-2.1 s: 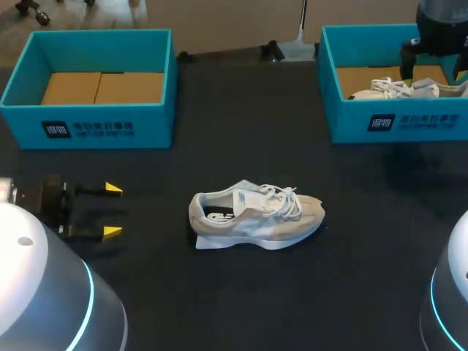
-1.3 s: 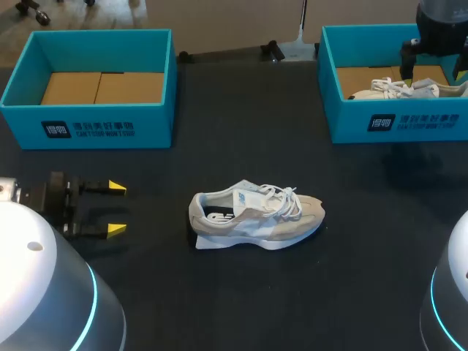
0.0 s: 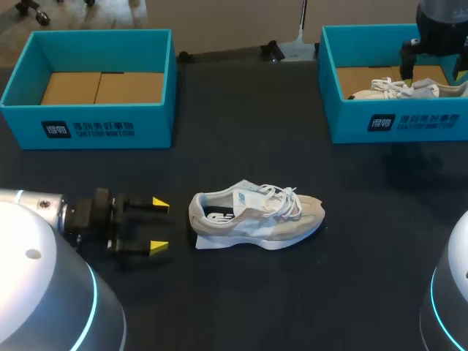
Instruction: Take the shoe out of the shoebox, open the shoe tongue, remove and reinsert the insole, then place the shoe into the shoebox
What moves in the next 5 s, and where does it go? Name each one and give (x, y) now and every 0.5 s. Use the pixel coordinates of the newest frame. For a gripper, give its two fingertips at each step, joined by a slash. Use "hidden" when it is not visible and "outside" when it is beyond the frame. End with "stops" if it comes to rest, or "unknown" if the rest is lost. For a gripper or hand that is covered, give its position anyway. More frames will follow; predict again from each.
robot's left gripper: (168, 210)/(167, 243) (170, 210)/(170, 243) (184, 205)/(185, 238) (197, 204)/(199, 236) (208, 206)/(211, 238) (213, 208)/(216, 239) stops
robot's right gripper: (411, 85)/(452, 79) (411, 85)/(452, 79) (411, 85)/(452, 79) (411, 85)/(452, 79) (411, 85)/(452, 79) (411, 85)/(452, 79) (411, 85)/(452, 79) (411, 85)/(452, 79) (411, 85)/(452, 79) (389, 92)/(431, 89) (342, 114)/(385, 114)

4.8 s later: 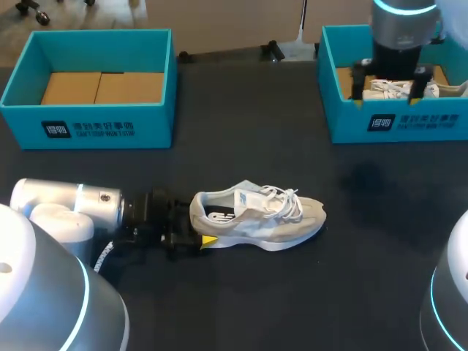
robot's right gripper: (363, 105)/(406, 104) (320, 130)/(362, 130) (284, 148)/(327, 145) (269, 155)/(311, 152) (259, 158)/(302, 156) (234, 174)/(276, 173) (231, 192)/(271, 187) (230, 203)/(268, 195) (239, 212)/(275, 204) (256, 207)/(278, 202) (276, 195)/(277, 195)

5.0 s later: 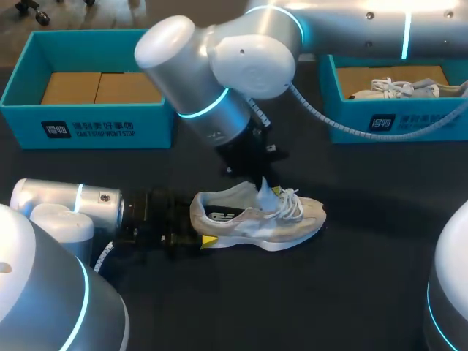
robot's right gripper: (276, 195)/(277, 195) (296, 191)/(297, 191) (302, 195)/(312, 193) (302, 198)/(336, 189) (297, 197)/(332, 188) (298, 197)/(333, 187) (300, 191)/(335, 182) (314, 196)/(352, 189) (322, 208)/(360, 205) (318, 193)/(359, 192) (310, 175)/(352, 166)

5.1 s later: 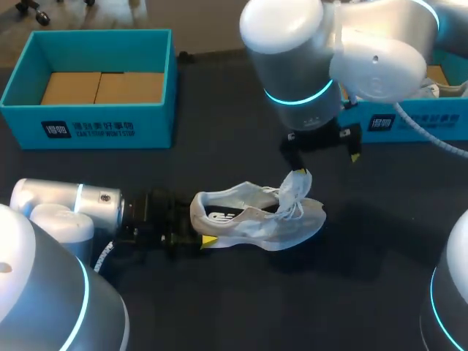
robot's right gripper: (307, 171)/(349, 159) (282, 158)/(318, 133) (260, 151)/(287, 117) (250, 154)/(259, 133) (245, 151)/(245, 151) (234, 162)/(234, 162) (234, 184)/(234, 184) (240, 195)/(240, 195) (248, 209)/(248, 209) (249, 215)/(247, 208) (246, 217)/(244, 207)

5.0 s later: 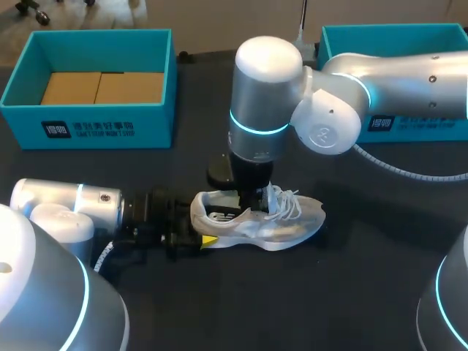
black insole: (256, 219) (256, 219) (256, 217) (255, 211) (253, 206) (246, 203) (238, 200) (234, 198) (234, 198) (234, 197) (224, 184)
robot's right gripper: (246, 217)/(244, 207) (242, 221)/(241, 216) (244, 217)/(244, 217) (250, 202)/(250, 201) (252, 191)/(252, 191) (236, 186)/(236, 186) (224, 186)/(223, 183) (229, 189)/(225, 182) (223, 196)/(219, 190) (217, 198)/(214, 195) (202, 182)/(202, 181)

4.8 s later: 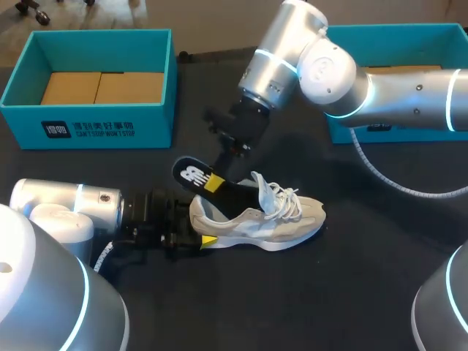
black insole: (230, 194) (216, 170) (214, 157) (211, 143) (208, 136) (214, 111) (220, 103) (227, 93) (235, 75) (250, 64) (254, 78)
robot's right gripper: (209, 191)/(209, 191) (195, 162)/(195, 161) (189, 135)/(189, 134) (193, 125)/(193, 124) (191, 120)/(191, 119) (197, 90)/(197, 90) (209, 76)/(209, 76) (211, 61)/(211, 61) (222, 41)/(222, 41) (236, 23)/(236, 23) (234, 39)/(234, 39)

